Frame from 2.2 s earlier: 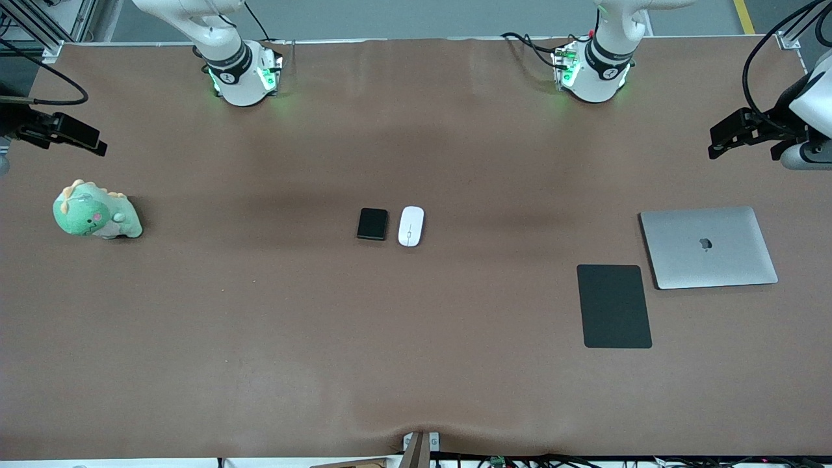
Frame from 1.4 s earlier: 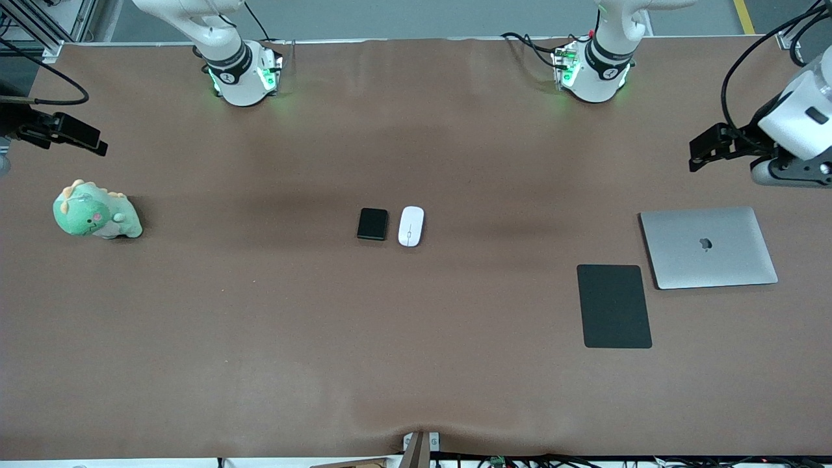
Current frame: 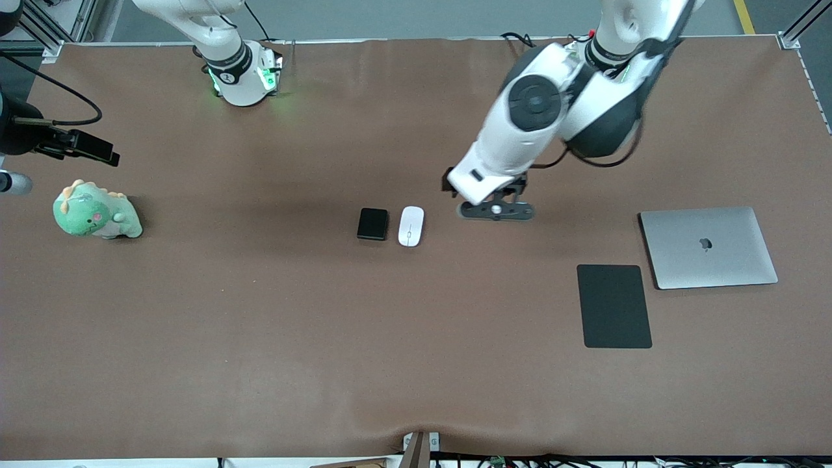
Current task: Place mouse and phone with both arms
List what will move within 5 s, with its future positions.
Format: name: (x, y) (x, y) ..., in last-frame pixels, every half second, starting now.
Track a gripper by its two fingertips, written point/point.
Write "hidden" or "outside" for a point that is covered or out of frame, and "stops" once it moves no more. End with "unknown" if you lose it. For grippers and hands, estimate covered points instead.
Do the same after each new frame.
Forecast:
white computer mouse: (411, 226) (411, 226) (411, 226) (411, 226) (414, 227) (421, 231) (429, 235) hidden (632, 296) (624, 305) (614, 317)
robot's left gripper: (456, 193)/(498, 195) (409, 211)/(446, 211) (392, 226)/(426, 227) (392, 225)/(425, 227) (399, 224)/(426, 226) (408, 225)/(429, 225) (448, 245)/(473, 243) (536, 274)/(563, 270) (609, 287)/(634, 282) (609, 311)/(632, 308) (602, 314)/(625, 316)
robot's right gripper: (67, 155)/(116, 160) (72, 158)/(121, 164) (80, 163)/(128, 168) (94, 169)/(141, 173) (125, 184)/(168, 189) (161, 194)/(203, 200) (213, 206)/(252, 213) (256, 219)/(294, 223) (289, 229)/(325, 233) (323, 232)/(357, 237) (340, 224)/(373, 229)

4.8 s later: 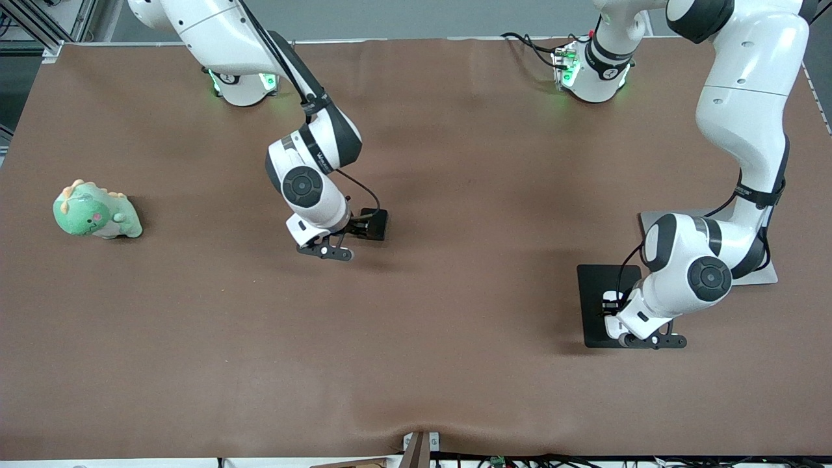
small black phone: (373, 224) (373, 224) (373, 224) (373, 224) (366, 226) (357, 229) (349, 231) (309, 232) (266, 232) (225, 233) (204, 230)
robot's left gripper: (602, 314)/(625, 315) (603, 319)/(626, 321) (598, 324)/(621, 327) (604, 323)/(641, 327) (628, 291)/(669, 293) (650, 250)/(696, 250) (676, 213)/(729, 213) (711, 169)/(769, 170) (709, 157)/(767, 160) stops
robot's right gripper: (335, 228)/(368, 233) (349, 222)/(381, 227) (353, 222)/(385, 226) (354, 223)/(386, 227) (358, 223)/(389, 227) (361, 224)/(386, 227) (338, 229)/(365, 234) (290, 234)/(316, 238) (250, 234)/(276, 237) (210, 234)/(236, 234) (192, 233)/(218, 232)

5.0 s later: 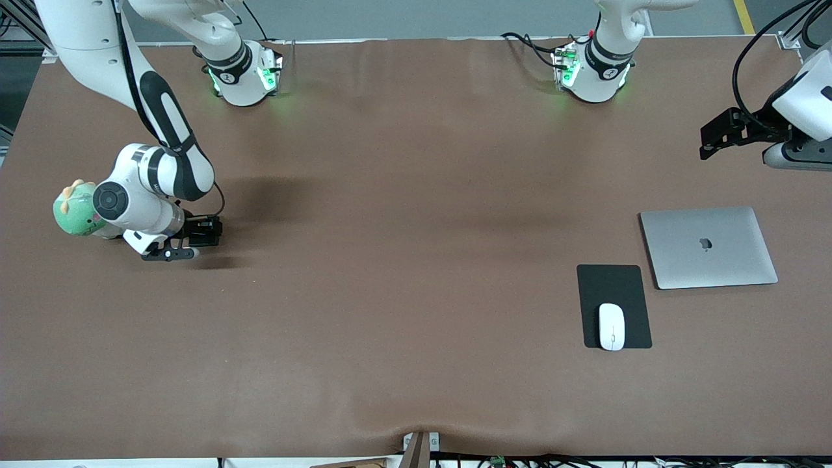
robot's right gripper: (192, 233)/(218, 231) (188, 233)/(217, 231) (178, 242)/(211, 239) (151, 240)/(187, 234) (108, 233)/(150, 225) (66, 221)/(114, 209) (17, 167)/(72, 158) (33, 135)/(82, 131) stops

